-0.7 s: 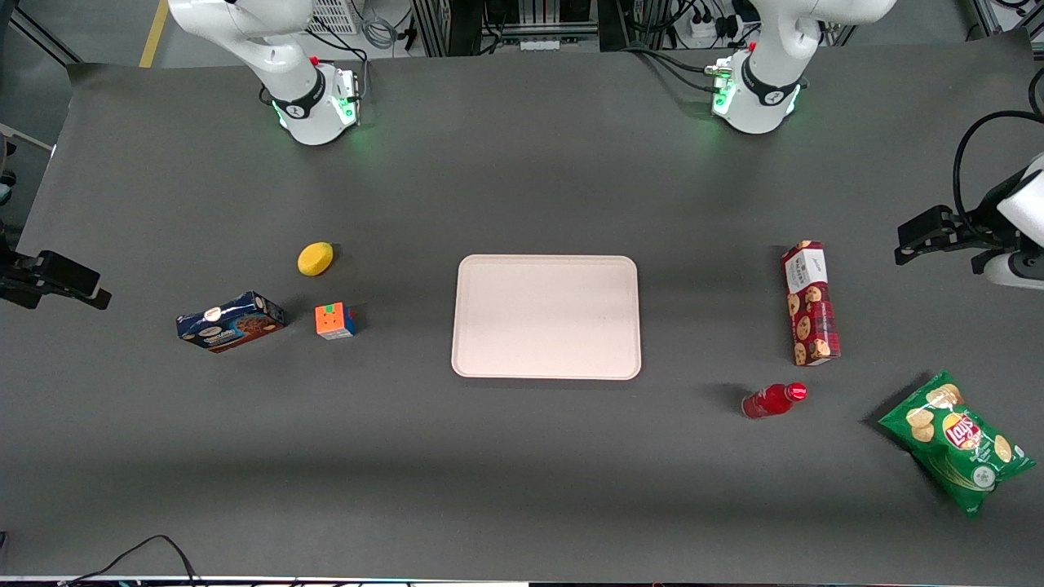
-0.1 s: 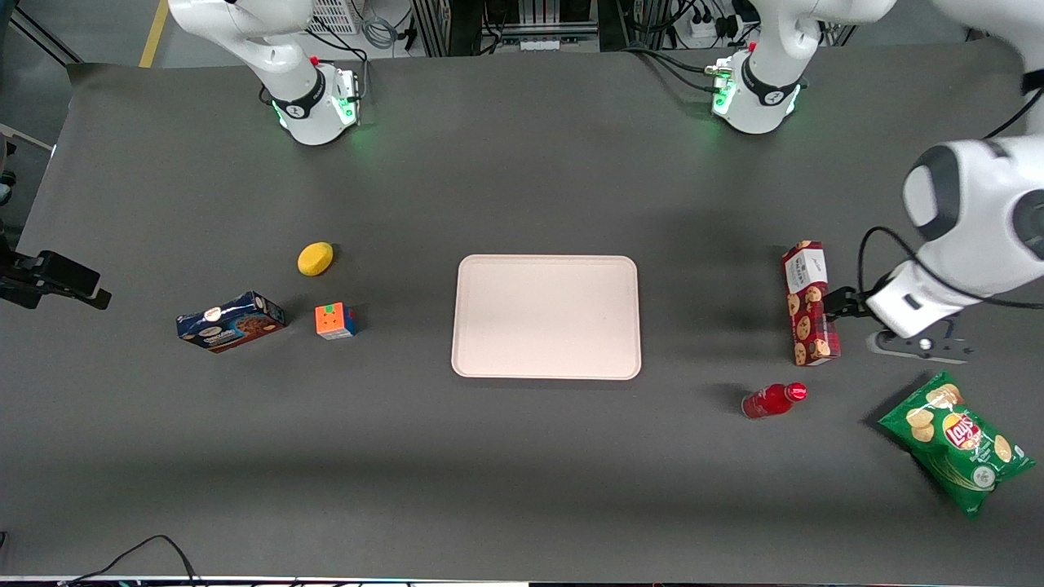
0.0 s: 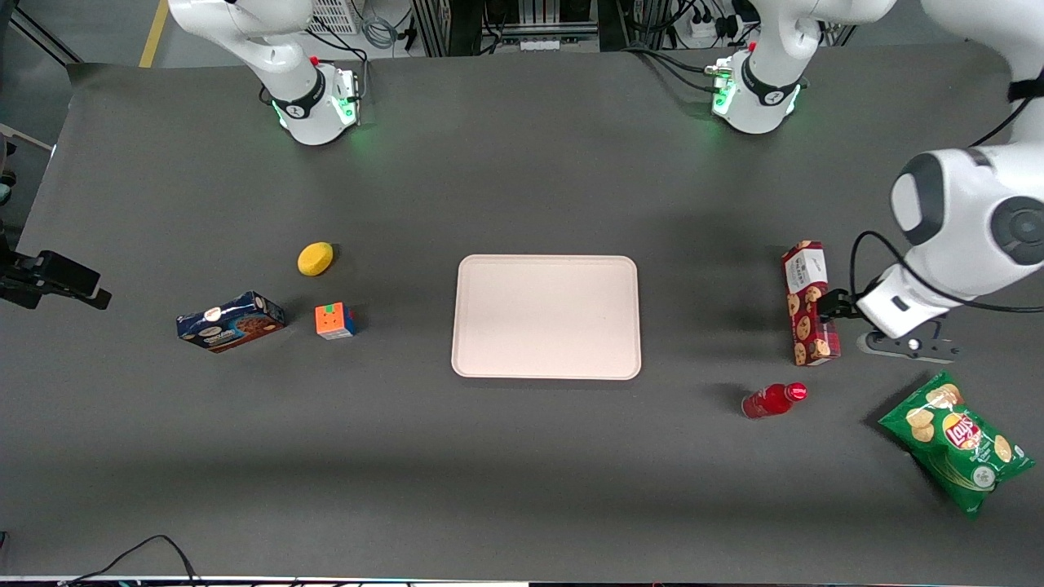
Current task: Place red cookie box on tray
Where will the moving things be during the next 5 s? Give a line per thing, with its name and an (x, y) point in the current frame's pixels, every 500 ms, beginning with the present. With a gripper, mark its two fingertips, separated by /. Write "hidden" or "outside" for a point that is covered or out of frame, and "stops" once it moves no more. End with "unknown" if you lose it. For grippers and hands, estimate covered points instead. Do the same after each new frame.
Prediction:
red cookie box: (811, 303) (811, 303) (811, 303) (808, 302) (782, 298) (714, 297) (641, 299) (625, 305) (614, 308) stops
gripper: (824, 317)/(878, 324) (821, 322)/(872, 328) (805, 322)/(851, 324) (805, 320)/(825, 320) (793, 314)/(805, 314) (701, 309)/(712, 309) (628, 319)/(639, 320) (610, 321)/(620, 323) (599, 322)/(629, 325) (639, 336)/(688, 338) (790, 307)/(851, 312)

